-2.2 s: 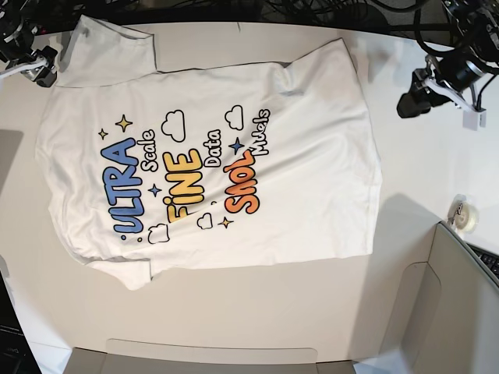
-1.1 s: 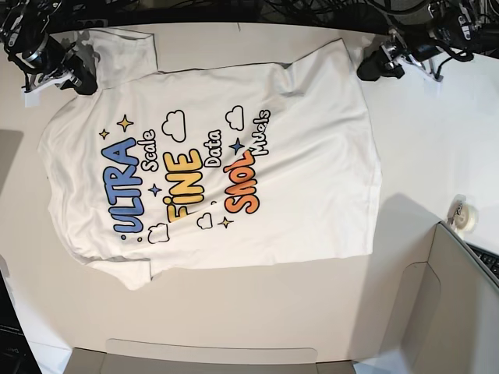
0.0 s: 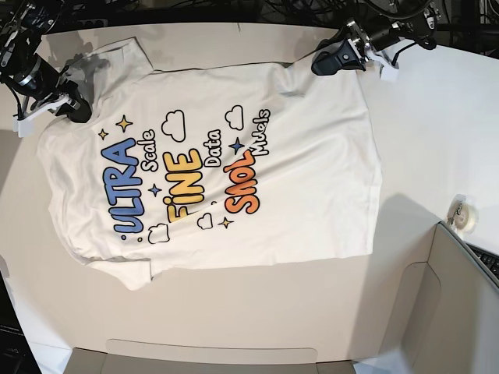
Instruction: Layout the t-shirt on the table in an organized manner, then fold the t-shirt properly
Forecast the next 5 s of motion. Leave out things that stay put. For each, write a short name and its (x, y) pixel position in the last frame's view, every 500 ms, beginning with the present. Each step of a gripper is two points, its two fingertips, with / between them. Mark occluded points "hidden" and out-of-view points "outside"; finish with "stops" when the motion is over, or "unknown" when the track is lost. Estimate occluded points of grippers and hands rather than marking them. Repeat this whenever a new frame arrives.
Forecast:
white printed t-shirt: (211, 161) (211, 160) (211, 160) (212, 159) (219, 156) (219, 155) (219, 161) (220, 173) stops
robot's left gripper: (319, 59)/(318, 68) (360, 78)/(360, 79) (347, 69)/(347, 76) (341, 70)/(341, 70) (385, 92)/(385, 92) (391, 64)/(390, 65) (386, 116)/(386, 116) (362, 162)/(362, 162) (367, 159)/(366, 160) (380, 150)/(371, 154) (415, 172)/(405, 175)
robot's right gripper: (93, 114)/(92, 113) (92, 114)/(91, 113) (91, 114)/(91, 114) (91, 114)/(90, 114) (78, 99)/(77, 98) (52, 65)/(51, 64) (54, 105)/(53, 105) (80, 159)/(79, 158) (79, 159)/(78, 158) (97, 163)/(81, 151) (76, 188)/(56, 175)

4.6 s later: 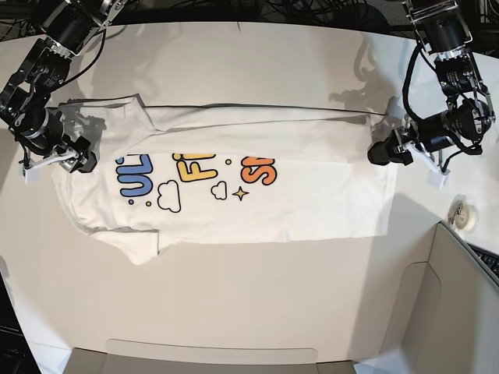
white printed t-shirt: (220, 175) (220, 175) (219, 175) (205, 173) (203, 173) (203, 174) (205, 159) (208, 130) (211, 113) (219, 111) (226, 112)
robot's left gripper: (382, 152)/(373, 156) (412, 185)/(408, 186) (331, 144)/(331, 145) (391, 155)/(391, 156) (328, 152)/(327, 151) (324, 130)/(323, 130) (336, 111)/(335, 110) (347, 70)/(346, 69) (347, 50)/(346, 49) (383, 81)/(373, 75) (377, 96)/(367, 91)
robot's right gripper: (97, 163)/(80, 150) (89, 187)/(69, 174) (122, 147)/(121, 146) (83, 138)/(82, 137) (92, 163)/(90, 162) (100, 140)/(98, 140) (98, 121)/(96, 121) (97, 96)/(96, 96) (97, 78)/(95, 78) (87, 105)/(85, 105) (124, 190)/(98, 201)

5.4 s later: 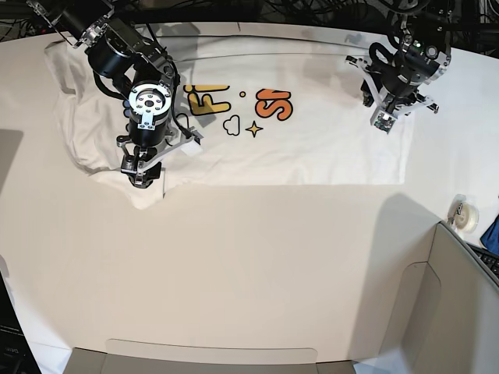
white printed t-shirt: (226, 112) (226, 112) (226, 113) (227, 113) (223, 115) (219, 117) (214, 119) (212, 120) (212, 120) (210, 120) (217, 122)
robot's left gripper: (380, 105)/(370, 100) (380, 105)/(370, 100) (381, 106)/(370, 100) (381, 105)/(371, 100) (380, 105)/(371, 100) (404, 131)/(395, 128) (417, 153)/(404, 149) (416, 208)/(402, 209) (401, 186)/(390, 191) (372, 195)/(361, 199) (371, 204)/(370, 204)
robot's right gripper: (139, 162)/(134, 183) (121, 164)/(115, 185) (114, 170)/(109, 192) (125, 173)/(121, 189) (107, 192)/(106, 193) (92, 203)/(91, 203) (72, 176)/(71, 176) (81, 176)/(80, 176) (81, 174)/(80, 174) (91, 170)/(91, 170) (90, 195)/(89, 195)

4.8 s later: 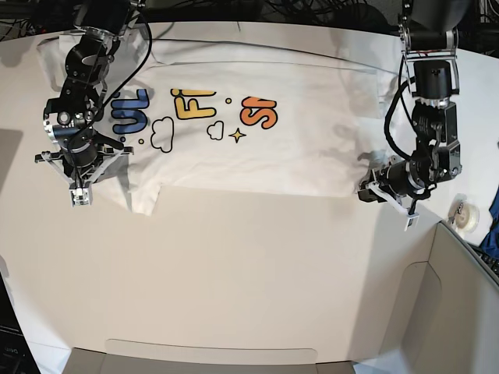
white printed t-shirt: (209, 119) (228, 126) (237, 120) (237, 108) (235, 103) (236, 101) (236, 102) (239, 103) (239, 101) (239, 96) (239, 96)
robot's left gripper: (362, 193)/(361, 194) (408, 211)/(407, 211) (418, 179)/(417, 179) (418, 154)/(417, 154) (418, 149)/(417, 149) (406, 137)/(405, 137) (406, 143)/(405, 143) (422, 156)/(421, 156) (422, 148)/(421, 148) (422, 146)/(422, 145) (412, 132)/(406, 131)
robot's right gripper: (95, 172)/(94, 172) (87, 197)/(86, 197) (74, 168)/(74, 167) (85, 125)/(84, 125) (87, 108)/(86, 108) (94, 107)/(93, 107) (100, 123)/(99, 123) (111, 114)/(110, 114) (122, 86)/(122, 86) (96, 86)/(95, 86) (94, 82)/(92, 81)

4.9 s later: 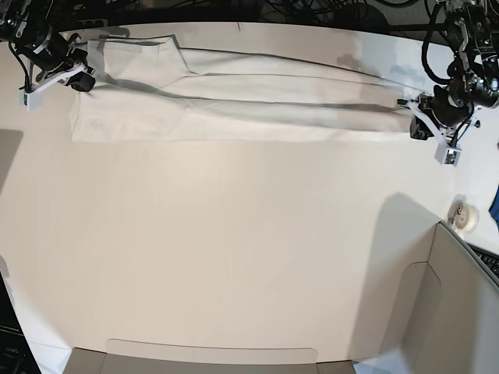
robot's left gripper: (415, 133)/(412, 132) (416, 135)/(402, 131) (456, 136)/(442, 137) (423, 86)/(413, 83) (373, 69)/(372, 69) (390, 80)/(390, 80) (420, 93)/(420, 93) (422, 116)/(422, 116) (421, 126)/(420, 126) (459, 138)/(446, 138) (447, 109)/(437, 114)
robot's right gripper: (96, 82)/(96, 82) (94, 84)/(75, 76) (84, 125)/(71, 115) (185, 115)/(165, 112) (181, 119)/(158, 115) (180, 118)/(157, 114) (180, 117)/(157, 114) (181, 112)/(158, 109) (163, 105)/(139, 103) (142, 108)/(118, 109) (129, 124)/(105, 126)

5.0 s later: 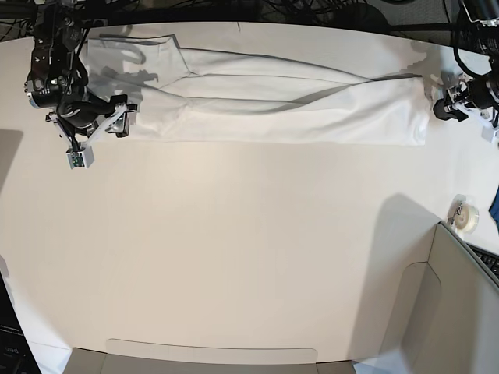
white printed t-shirt: (239, 97) (239, 97) (239, 97) (239, 100) (238, 102) (230, 103) (217, 100) (204, 98) (191, 95) stops
robot's left gripper: (447, 109)/(437, 114) (441, 113)/(434, 120) (429, 111)/(423, 119) (412, 109)/(409, 111) (403, 129)/(401, 128) (377, 122)/(376, 121) (300, 127)/(299, 125) (241, 97)/(240, 96) (225, 102)/(223, 100) (214, 107)/(203, 93) (273, 132)/(263, 122)
robot's right gripper: (129, 124)/(105, 126) (128, 125)/(103, 126) (131, 117)/(107, 119) (133, 117)/(109, 119) (146, 106)/(122, 106) (145, 108)/(122, 108) (150, 120)/(126, 121) (114, 137)/(94, 132) (93, 132)/(73, 125) (93, 132)/(73, 125) (65, 106)/(44, 106)

